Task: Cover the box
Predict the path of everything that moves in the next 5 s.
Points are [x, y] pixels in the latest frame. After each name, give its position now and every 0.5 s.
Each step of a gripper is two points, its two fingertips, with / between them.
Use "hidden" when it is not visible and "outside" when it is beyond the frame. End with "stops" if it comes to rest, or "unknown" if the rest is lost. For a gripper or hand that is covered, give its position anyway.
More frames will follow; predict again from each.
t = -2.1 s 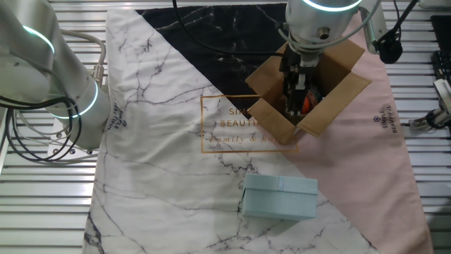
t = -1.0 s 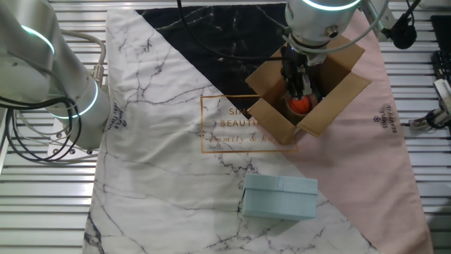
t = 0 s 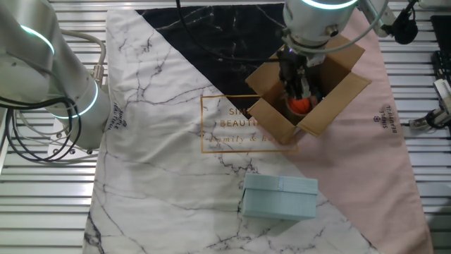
gripper: [285, 96]/[285, 96] [275, 107]/[275, 107] [264, 112]/[264, 112] [257, 116]/[257, 116] [254, 126]/[254, 126] [255, 130]/[255, 130] [255, 131]/[255, 131] [257, 132]/[257, 132] stops

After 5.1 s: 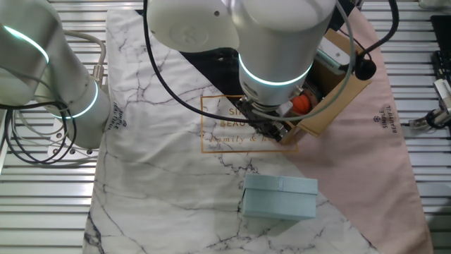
gripper: [260, 131]/[260, 131] [261, 130]/[261, 130] [263, 128]/[263, 128] [266, 125]/[266, 125] [270, 121]/[270, 121] [275, 118]/[275, 118] [278, 113]/[278, 113] [280, 108]/[280, 108] [283, 104]/[283, 104] [286, 101]/[286, 101] [289, 98]/[289, 98]

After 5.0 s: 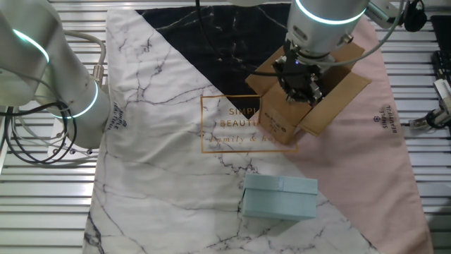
gripper: [289, 98]/[289, 98] [291, 97]/[291, 97] [293, 97]/[293, 97] [293, 99]/[293, 99] [294, 102]/[294, 102] [294, 104]/[294, 104] stops

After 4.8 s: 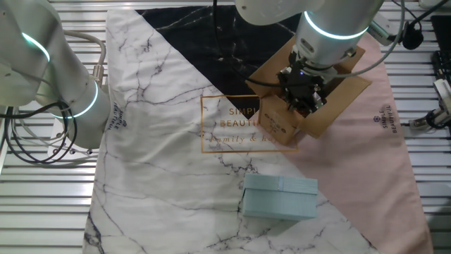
gripper: [291, 108]/[291, 108] [296, 101]/[296, 101] [306, 87]/[306, 87] [323, 70]/[323, 70] [333, 57]/[333, 57] [338, 47]/[338, 47] [343, 42]/[343, 42] stops

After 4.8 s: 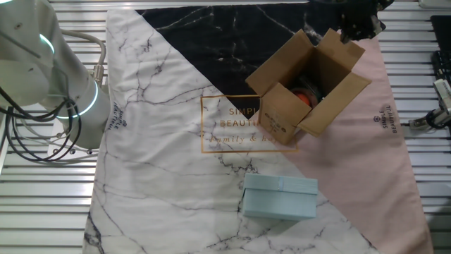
gripper: [343, 42]/[343, 42] [344, 42]/[344, 42] [344, 42]/[344, 42] [348, 40]/[348, 40] [360, 30]/[360, 30] [361, 29]/[361, 29] [357, 33]/[357, 33] [357, 35]/[357, 35] [356, 39]/[356, 39] [356, 42]/[356, 42] [353, 44]/[353, 44]

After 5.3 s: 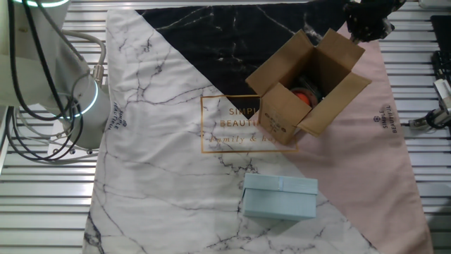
gripper: [351, 46]/[351, 46] [351, 46]/[351, 46] [348, 47]/[348, 47] [346, 48]/[346, 48] [343, 50]/[343, 50] [337, 53]/[337, 53] [333, 55]/[333, 55] [328, 58]/[328, 58] [327, 61]/[327, 61] [325, 65]/[325, 65] [325, 69]/[325, 69]

